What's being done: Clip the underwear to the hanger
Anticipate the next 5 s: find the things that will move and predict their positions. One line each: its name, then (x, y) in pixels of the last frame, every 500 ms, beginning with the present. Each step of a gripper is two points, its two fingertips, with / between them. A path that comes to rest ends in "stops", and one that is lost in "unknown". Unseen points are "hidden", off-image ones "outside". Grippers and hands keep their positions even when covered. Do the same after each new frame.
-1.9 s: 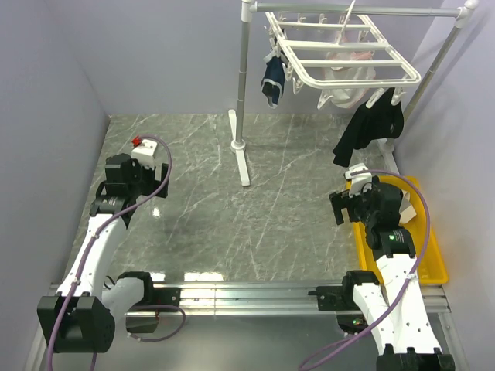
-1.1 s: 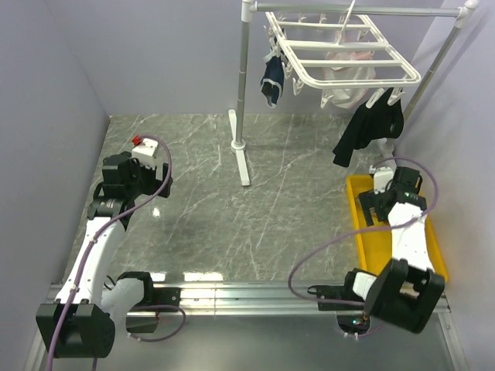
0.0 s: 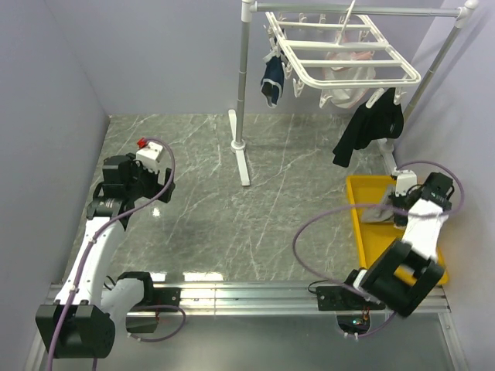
grey underwear with beige waistband: (385, 208) (353, 210) (288, 205) (247, 210) (238, 222) (238, 226) (239, 228) (241, 237) (246, 242) (247, 243) (245, 239)
robot's left gripper: (149, 175)/(174, 185) (155, 170)/(179, 179) (156, 167)/(177, 171) (159, 170)/(179, 173) (172, 170)/(191, 185) (218, 192)/(232, 206) (245, 212)/(247, 214) (269, 260)/(268, 274) (246, 203)/(252, 221) (229, 199)/(240, 210) (234, 201)/(239, 205)
robot's right gripper: (397, 221)/(397, 221) (361, 209)/(361, 209) (297, 198)/(297, 198) (244, 203)/(245, 202) (261, 220)/(272, 205) (285, 211)/(299, 207) (301, 202)/(316, 200) (308, 203)/(322, 201) (302, 213)/(313, 212) (286, 232)/(295, 231) (276, 227)/(285, 228)

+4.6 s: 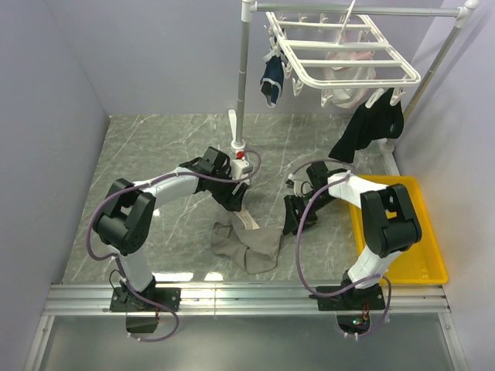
grey underwear with beige waistband: (247, 243) (244, 237) (241, 231) (241, 231) (241, 233) (242, 235) (242, 236) (242, 236) (242, 231) (237, 201) (230, 211)
robot's left gripper: (230, 199)/(240, 210) (236, 202)/(236, 203) (226, 195)/(226, 195) (225, 204)/(225, 204) (222, 208)/(222, 208) (212, 223)/(215, 229) (223, 191)/(229, 197) (224, 200)/(231, 205) (229, 206)/(229, 206) (207, 162)/(207, 162) (192, 172)/(192, 172)
robot's right gripper: (284, 233)/(293, 233) (276, 228)/(285, 229) (277, 221)/(286, 222) (262, 215)/(271, 217) (264, 217)/(264, 217) (263, 233)/(263, 233) (265, 235)/(265, 235) (265, 240)/(265, 240) (267, 241)/(267, 241) (274, 199)/(274, 199) (270, 216)/(270, 216)

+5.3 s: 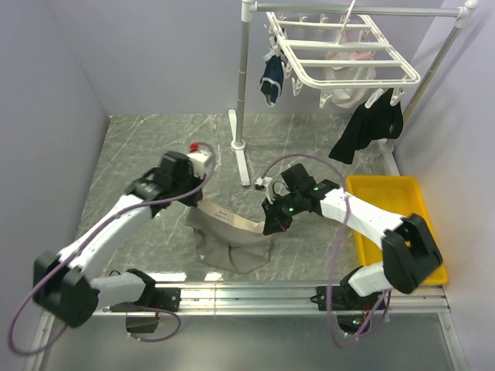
grey underwear with beige waistband: (230, 237) (235, 238) (235, 236) (237, 235) (239, 234) (237, 228) (237, 224) (239, 223) stops
robot's left gripper: (201, 196)/(201, 196) (213, 195)/(215, 196) (200, 189)/(213, 191) (200, 201)/(206, 202) (209, 206)/(217, 207) (206, 190)/(206, 190) (206, 201)/(206, 201) (203, 188)/(216, 195) (198, 207)/(212, 216) (198, 217)/(208, 226) (199, 216)/(207, 224)
robot's right gripper: (264, 231)/(264, 231) (273, 216)/(282, 212) (272, 216)/(280, 214) (278, 223)/(278, 223) (279, 224)/(279, 224) (275, 216)/(275, 216) (278, 207)/(278, 207) (279, 204)/(285, 201) (272, 209)/(278, 207) (274, 213)/(274, 213) (279, 205)/(279, 205)

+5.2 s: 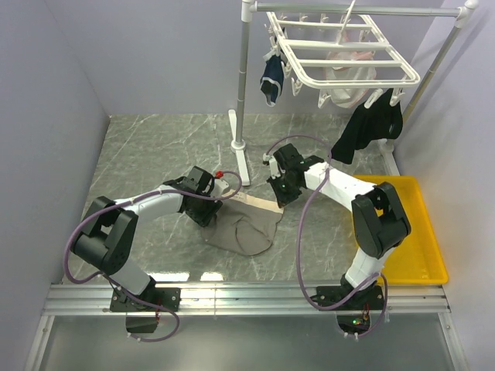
robot's left gripper: (199, 216)/(207, 224) (199, 216)/(207, 224) (195, 214)/(204, 220) (193, 218)/(202, 227) (205, 195)/(216, 202) (219, 194)/(223, 195) (207, 184)/(218, 185) (211, 123)/(227, 137) (271, 124)/(282, 150) (298, 119)/(309, 139) (305, 110)/(317, 130)
robot's right gripper: (280, 206)/(280, 206) (278, 211)/(278, 211) (287, 206)/(287, 206) (290, 215)/(290, 215) (292, 215)/(292, 215) (290, 213)/(290, 213) (293, 209)/(304, 195) (309, 183)/(334, 166) (329, 151)/(357, 146) (329, 117)/(348, 113) (326, 100)/(342, 93)

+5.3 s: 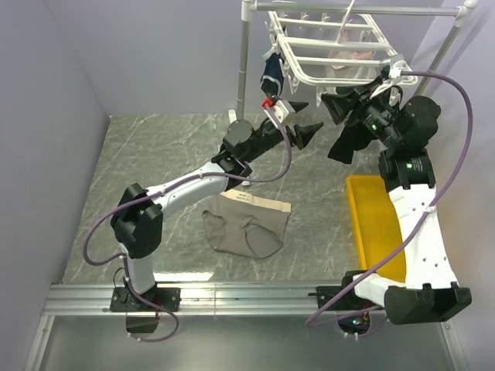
robot's left gripper: (308, 104)/(322, 122) (308, 88)/(323, 105) (314, 95)/(319, 100) (316, 98)/(318, 102) (320, 100)/(322, 104) (314, 93)/(322, 105) (322, 101)/(324, 103) (322, 100)/(324, 103) (322, 101)/(323, 104) (323, 102)/(324, 105) (320, 99)/(325, 109)
robot's right gripper: (323, 94)/(337, 87) (318, 95)/(328, 90) (318, 96)/(328, 91) (316, 98)/(330, 89) (318, 91)/(322, 88) (319, 90)/(319, 90) (320, 89)/(320, 89) (321, 92)/(339, 89) (320, 93)/(335, 93) (317, 94)/(329, 93) (322, 91)/(322, 91)

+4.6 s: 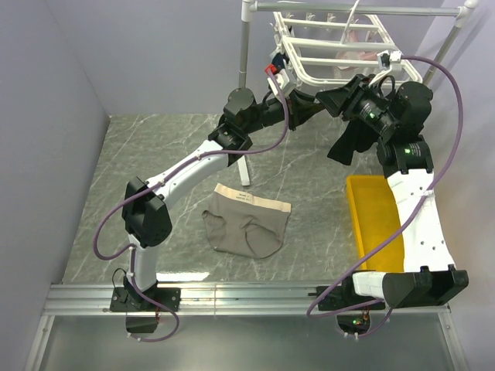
grey underwear with beige waistband: (247, 222) (247, 222) (247, 222) (247, 222) (247, 222) (249, 221) (246, 221) (255, 203) (265, 178) (276, 155) (285, 147)
robot's left gripper: (323, 102)/(324, 105) (318, 100)/(326, 114) (282, 121)/(288, 137) (272, 184)/(274, 204) (273, 193)/(275, 214) (273, 199)/(275, 211) (271, 205)/(271, 206) (267, 178)/(267, 178) (272, 152)/(272, 152) (284, 130)/(284, 130) (292, 121)/(292, 122)
robot's right gripper: (318, 93)/(326, 92) (322, 91)/(322, 91) (322, 92)/(322, 92) (321, 93)/(321, 93) (321, 94)/(321, 94) (321, 94)/(321, 94) (321, 94)/(321, 94) (320, 98)/(320, 98) (320, 101)/(320, 101) stops

